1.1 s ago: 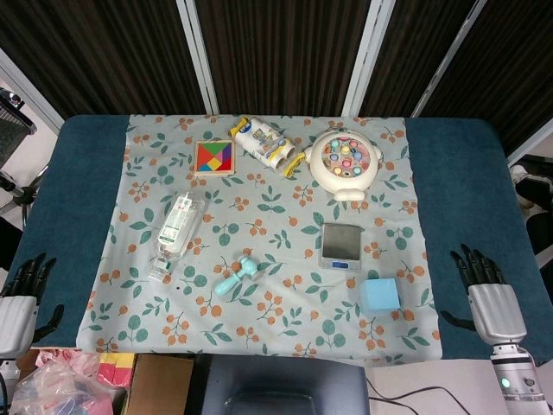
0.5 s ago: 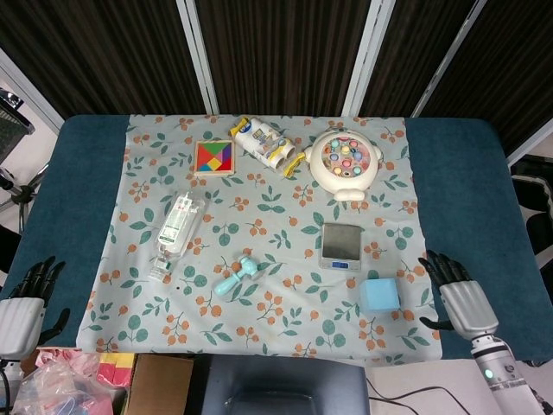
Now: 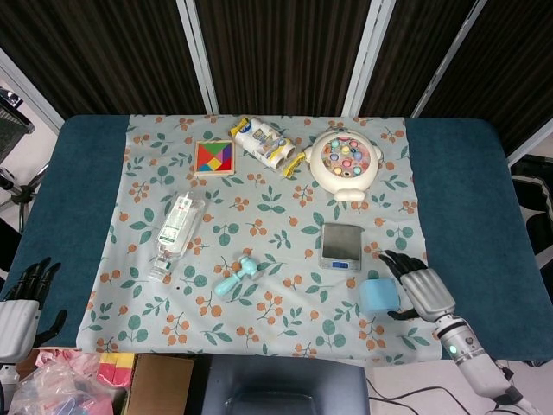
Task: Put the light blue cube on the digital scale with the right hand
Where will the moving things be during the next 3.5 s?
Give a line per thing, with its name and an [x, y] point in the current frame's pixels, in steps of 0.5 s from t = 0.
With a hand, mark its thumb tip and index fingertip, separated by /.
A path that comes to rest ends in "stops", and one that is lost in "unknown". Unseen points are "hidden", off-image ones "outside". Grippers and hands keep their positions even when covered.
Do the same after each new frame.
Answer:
light blue cube: [379, 297] [379, 290] [375, 265] [360, 238] [348, 232] [342, 231] stops
right robot hand: [388, 313]/[379, 255] [375, 307]/[369, 261] [367, 281]/[370, 246] [353, 252]/[357, 218] [348, 251]/[349, 208] [354, 257]/[351, 200] [420, 284]/[432, 223] [451, 298]/[472, 239]

